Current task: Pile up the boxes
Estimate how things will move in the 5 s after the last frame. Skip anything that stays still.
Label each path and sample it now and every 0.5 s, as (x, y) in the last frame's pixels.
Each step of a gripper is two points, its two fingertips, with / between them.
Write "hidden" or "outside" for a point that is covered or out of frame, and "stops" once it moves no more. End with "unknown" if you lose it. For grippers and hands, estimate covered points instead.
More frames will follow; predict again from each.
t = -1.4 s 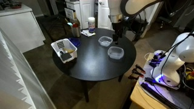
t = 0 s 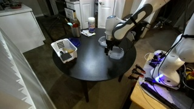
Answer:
clear plastic container: (116, 53) (116, 53) (116, 53) (115, 50) (115, 46) (113, 39) (110, 35) (107, 34) (108, 38) stops
gripper: (111, 50)/(107, 55) (112, 55)/(108, 59) (111, 57)/(109, 59) (110, 57)/(110, 58) (109, 51)/(109, 51) (107, 42)/(106, 43) (104, 35)/(104, 35) (101, 35)/(100, 35) (101, 38)/(101, 38) (103, 40)/(102, 40) (102, 40)/(102, 40)

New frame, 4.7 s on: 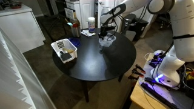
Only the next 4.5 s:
clear plastic container: (109, 39) (107, 39) (107, 40) (107, 39) (108, 37) (108, 36) (107, 36) (106, 36) (105, 41) (105, 41)
gripper: (103, 40)/(102, 40) (102, 40)/(102, 41) (102, 44)/(101, 44) (103, 44)/(103, 44) (104, 41)/(104, 41) (104, 40)/(104, 40) (103, 39)/(102, 40) (102, 40)/(102, 40) (102, 39)/(101, 42) (103, 38)/(101, 43)

